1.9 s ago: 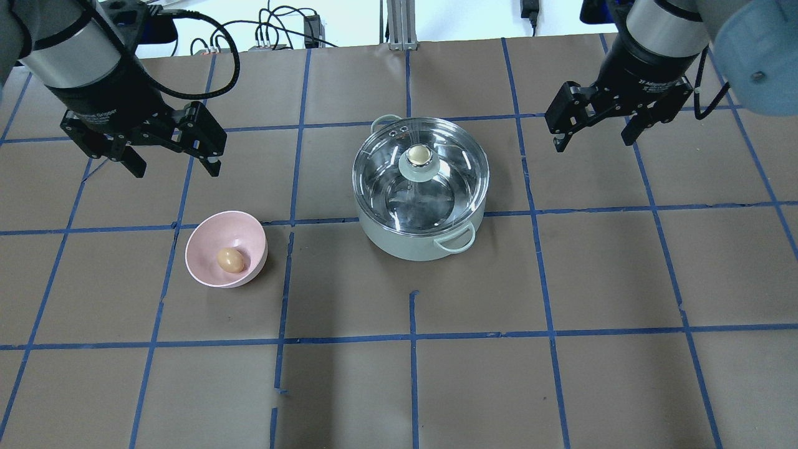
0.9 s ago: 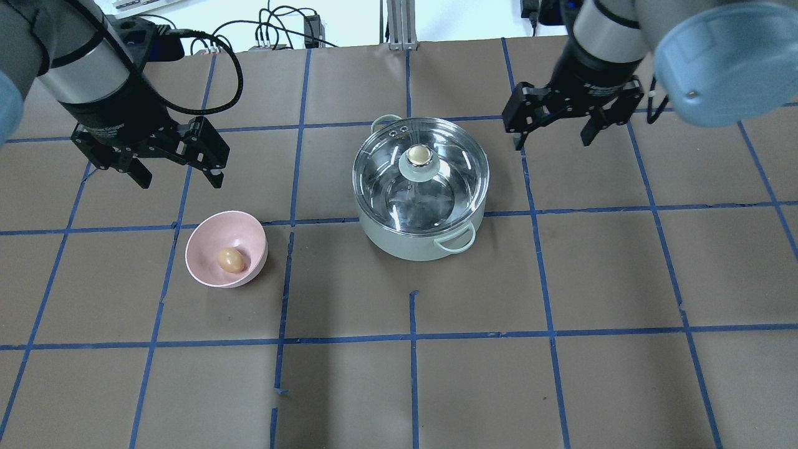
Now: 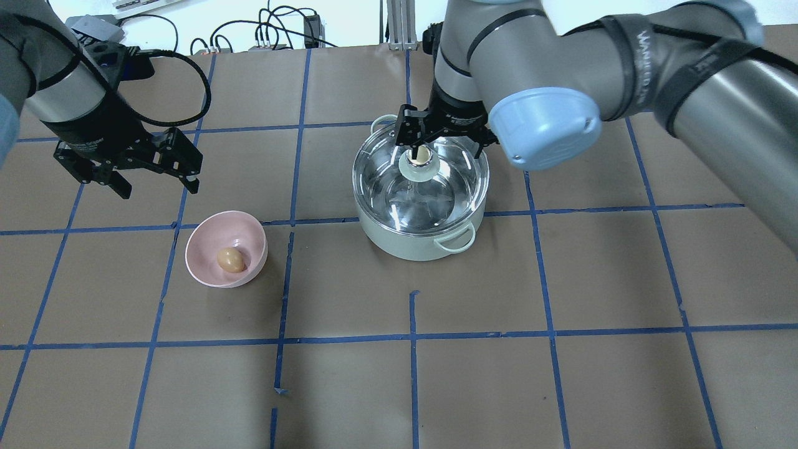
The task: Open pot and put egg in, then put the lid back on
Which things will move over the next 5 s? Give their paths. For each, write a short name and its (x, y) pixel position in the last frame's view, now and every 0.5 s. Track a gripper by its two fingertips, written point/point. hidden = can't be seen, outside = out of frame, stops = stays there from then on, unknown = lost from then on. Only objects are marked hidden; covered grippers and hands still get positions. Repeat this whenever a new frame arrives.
glass pot lid: (420, 176) (420, 176) (419, 176) (443, 156) (467, 135) (540, 126) (600, 130) (602, 136) (601, 138) (602, 137) (606, 134)
robot's left gripper: (147, 199)/(205, 187) (173, 226)/(222, 202) (188, 247)/(230, 216) (201, 255)/(237, 223) (205, 256)/(240, 223) (209, 267)/(244, 235) (211, 270)/(246, 239) (211, 270)/(247, 239) (210, 268)/(248, 241) (214, 268)/(250, 245) (222, 265)/(246, 249)
robot's right gripper: (395, 158)/(447, 158) (394, 158)/(440, 158) (404, 159)/(433, 158) (409, 139)/(437, 138) (462, 106)/(492, 105) (544, 99)/(575, 97) (593, 107)/(624, 104) (590, 113)/(620, 110) (590, 115)/(620, 112) (590, 114)/(621, 110) (594, 111)/(625, 107)

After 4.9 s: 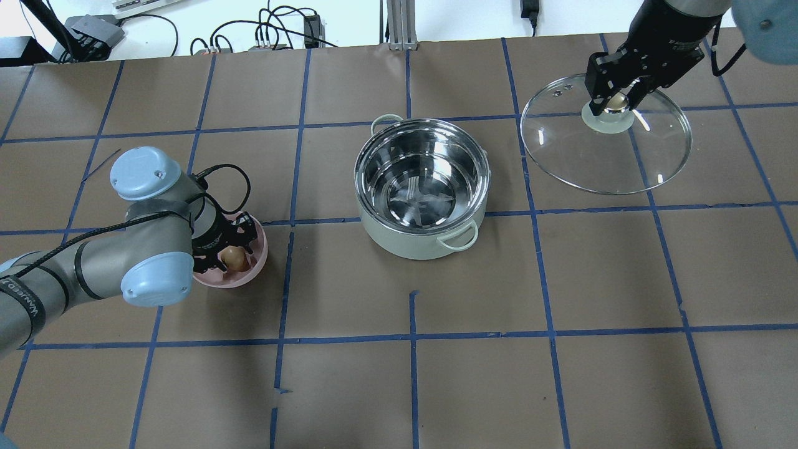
glass pot lid: (606, 133) (606, 135) (606, 133) (608, 133) (610, 135) (609, 136) (609, 137) (612, 137) (619, 138) (593, 141) (536, 144)
brown egg: (233, 258) (233, 256) (228, 247) (223, 220) (241, 190) (296, 165) (350, 160) (372, 165) (387, 182) (389, 191) (382, 192)
robot's left gripper: (221, 266)/(247, 248) (224, 261)/(243, 249) (217, 246)/(237, 234) (208, 228)/(230, 215) (228, 191)/(252, 180) (288, 172)/(313, 162) (349, 158)/(375, 153) (360, 167)/(385, 163) (358, 166)/(389, 162) (333, 143)/(384, 138) (247, 142)/(307, 140)
robot's right gripper: (594, 111)/(625, 106) (594, 111)/(624, 107) (594, 111)/(625, 106) (598, 110)/(629, 105) (597, 112)/(628, 107) (597, 113)/(628, 109) (597, 114)/(628, 110) (600, 113)/(631, 109) (613, 114)/(643, 109) (608, 118)/(638, 113) (525, 121)/(556, 119)

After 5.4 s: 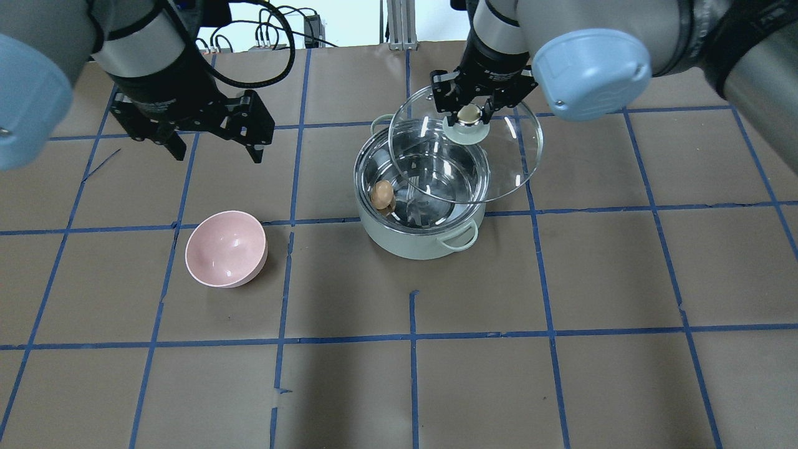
glass pot lid: (465, 143) (435, 151) (416, 165) (415, 172) (416, 176) (418, 173) stops
robot's left gripper: (188, 150)/(258, 152) (148, 141)/(223, 142) (115, 135)/(192, 131) (112, 141)/(189, 135) stops
robot's right gripper: (454, 120)/(484, 119) (411, 127)/(439, 125) (400, 144)/(428, 141) (402, 153)/(429, 150) (404, 158)/(431, 155) (405, 153)/(432, 148) (406, 153)/(433, 149) (405, 147)/(435, 143) (403, 146)/(438, 140) (424, 116)/(462, 112) (496, 90)/(554, 93)

